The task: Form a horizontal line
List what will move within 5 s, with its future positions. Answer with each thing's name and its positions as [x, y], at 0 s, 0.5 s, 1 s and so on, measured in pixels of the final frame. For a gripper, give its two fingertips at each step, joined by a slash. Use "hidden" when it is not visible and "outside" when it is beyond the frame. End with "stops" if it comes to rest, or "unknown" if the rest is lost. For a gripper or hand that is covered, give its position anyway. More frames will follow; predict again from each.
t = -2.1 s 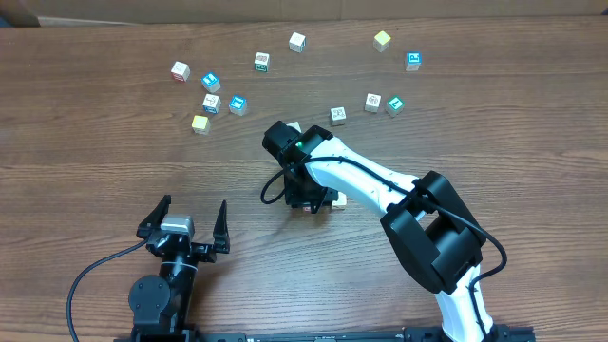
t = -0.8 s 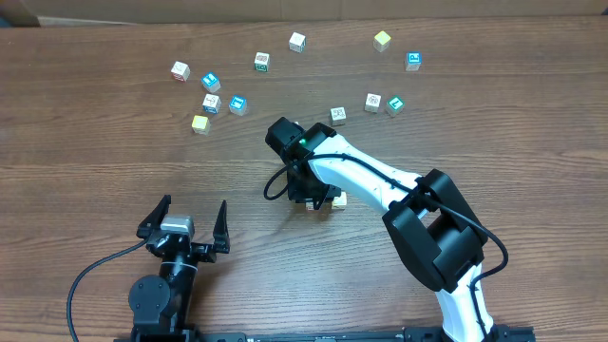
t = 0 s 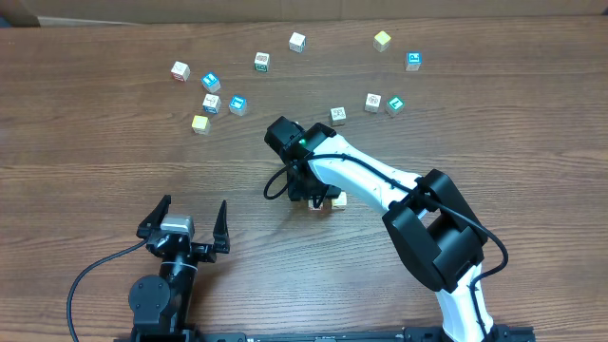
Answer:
white letter block with red side: [315, 202] [315, 202] [315, 202] [315, 202] [315, 202] [318, 202] [321, 202] [325, 202] stops
robot's right gripper: [304, 194]/[326, 192] [295, 176]/[310, 175] [284, 188]/[286, 188] [270, 210]/[270, 210] [287, 206]/[287, 206] [306, 204]/[306, 204] [310, 205]/[310, 205] [312, 205]/[312, 205] stops

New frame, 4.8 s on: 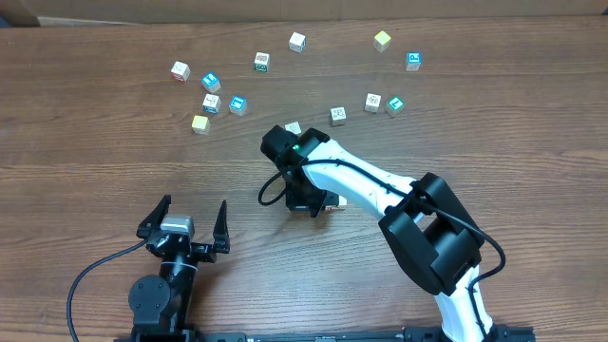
robot's right gripper: [315, 206]/[315, 206] [316, 205]/[316, 205] [316, 205]/[316, 205] [318, 206]/[318, 206] [318, 209]/[318, 209] [319, 225]/[319, 225] [308, 214]/[308, 214] [318, 195]/[318, 195] [321, 213]/[321, 213] [314, 232]/[314, 232] [326, 227]/[326, 227]

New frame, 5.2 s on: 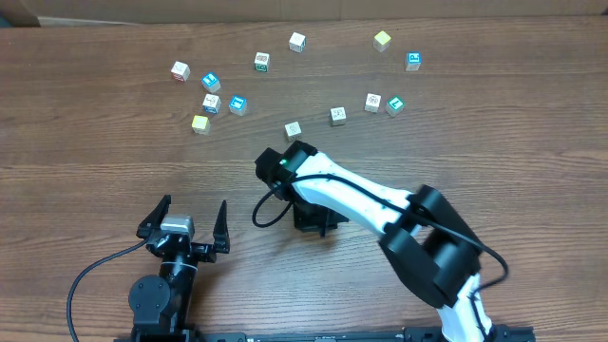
robot's right gripper: [337, 224]/[337, 224] [341, 213]/[341, 213] [339, 225]/[339, 225] [336, 225]/[336, 225] [336, 221]/[336, 221] [341, 214]/[341, 214] [339, 213]/[339, 213] [338, 213]/[338, 213] [338, 214]/[338, 214] [291, 200]/[291, 200] [297, 198]/[297, 198]

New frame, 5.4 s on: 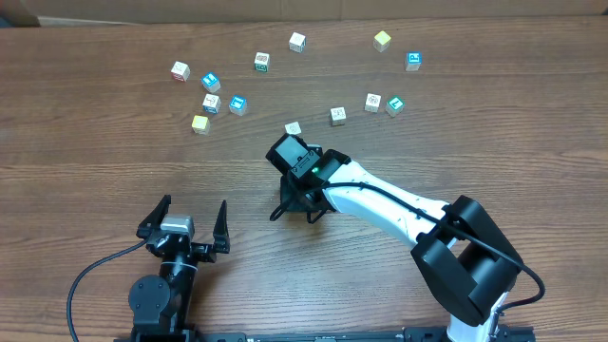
robot's right gripper: [301, 200]/[301, 200] [310, 196]/[310, 196] [313, 198]/[313, 198] [319, 196]/[319, 196] [319, 196]/[319, 196] [319, 196]/[319, 196] [319, 195]/[319, 195] [321, 195]/[321, 195] stops

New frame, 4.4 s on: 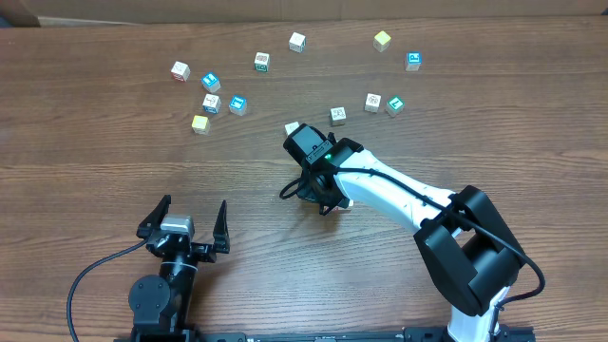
robot's left gripper: [170, 198]/[220, 202] [170, 198]/[220, 202] [170, 198]/[220, 202] [170, 198]/[220, 202] [170, 198]/[220, 202] [161, 199]/[213, 201] [155, 197]/[209, 199] [139, 168]/[204, 182] [201, 112]/[246, 121] [260, 146]/[261, 145] [279, 174]/[279, 174]
robot's right gripper: [321, 195]/[321, 195] [324, 193]/[324, 193] [313, 177]/[313, 177] [397, 129]/[423, 140] [489, 129]/[522, 159] [507, 134]/[538, 166] stops

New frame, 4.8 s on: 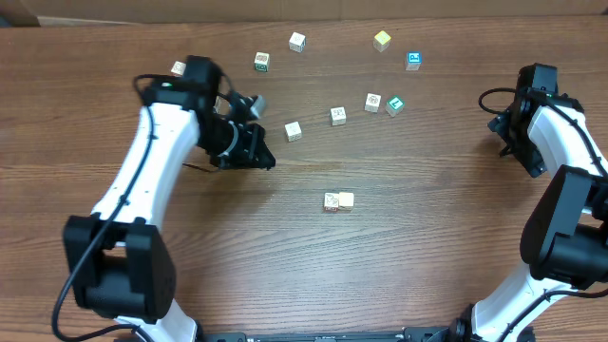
robot's left gripper: [272, 164]/[272, 164] [295, 175]/[295, 175] [323, 146]/[323, 146] [340, 161]/[340, 161] [340, 171]/[340, 171] [340, 175]/[341, 175] [343, 176]/[343, 176] [340, 175]/[340, 175] [338, 180]/[338, 180] stops

